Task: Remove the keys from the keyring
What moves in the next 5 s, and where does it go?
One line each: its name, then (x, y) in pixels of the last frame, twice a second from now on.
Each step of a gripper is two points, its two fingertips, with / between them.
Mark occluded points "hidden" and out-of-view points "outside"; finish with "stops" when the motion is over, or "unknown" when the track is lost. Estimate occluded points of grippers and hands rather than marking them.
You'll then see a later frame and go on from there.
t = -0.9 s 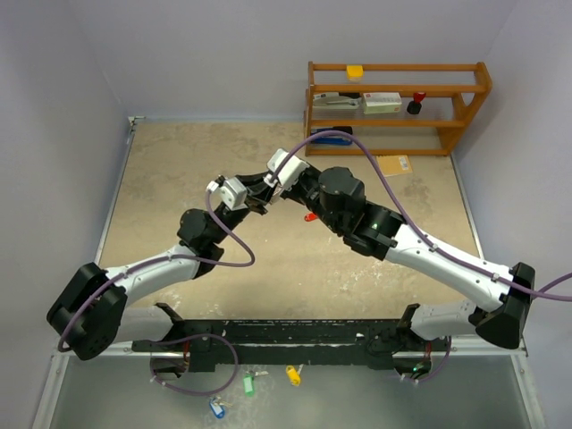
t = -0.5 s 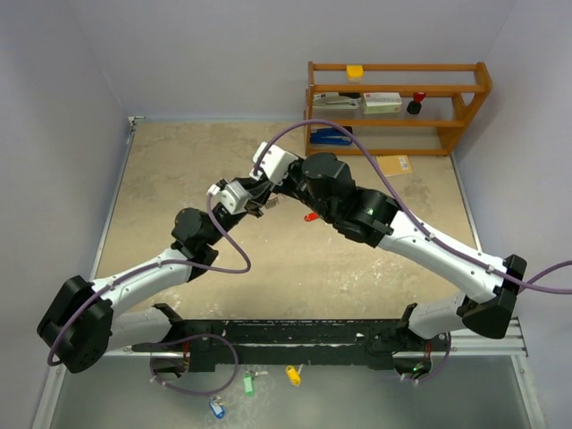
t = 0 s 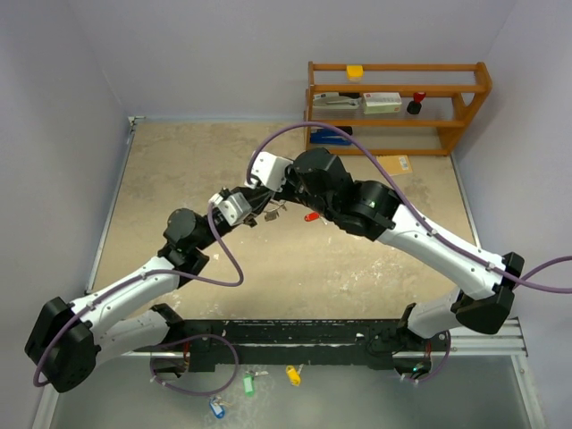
large metal keyring with clips: (274, 209) (279, 218) (281, 222) (279, 222) (277, 221) (274, 241) (269, 244) (242, 259) (274, 220) (296, 218) (311, 208)
key with red tag: (314, 216) (314, 216) (314, 216) (314, 216) (314, 216) hidden hidden (314, 216) (314, 216) (316, 215) (328, 210)
robot's left gripper: (280, 185)/(281, 187) (284, 197)/(285, 200) (286, 204)/(287, 206) (285, 205)/(286, 207) (282, 207)/(283, 210) (279, 220)/(279, 223) (278, 218)/(278, 220) (249, 226)/(250, 228) (277, 187)/(278, 189) (269, 191)/(271, 191) (256, 182)/(257, 182)
robot's right gripper: (290, 170)/(290, 170) (288, 185)/(288, 185) (287, 193)/(287, 192) (284, 194)/(284, 194) (279, 197)/(279, 197) (272, 208)/(272, 208) (271, 205)/(271, 205) (295, 199)/(295, 198) (332, 154)/(332, 154) (310, 173)/(311, 173) (300, 181)/(300, 181)

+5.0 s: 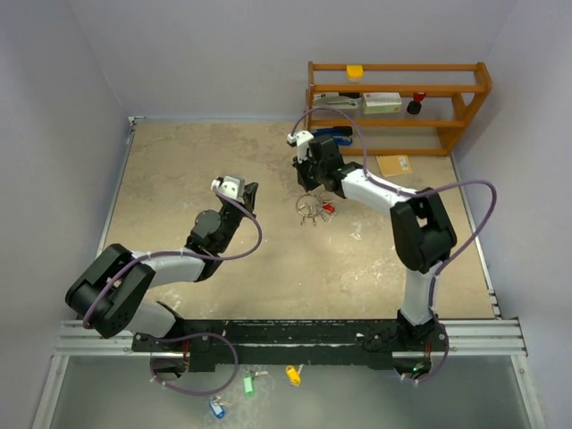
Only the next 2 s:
robot's left gripper: (256, 182)/(257, 183) (252, 187)/(253, 188) (252, 187)/(254, 188) (213, 187)/(236, 186) (185, 202)/(209, 195)
robot's right gripper: (299, 181)/(299, 181) (275, 203)/(287, 194) (299, 194)/(311, 186) (363, 186)/(388, 184) (385, 195)/(413, 201)

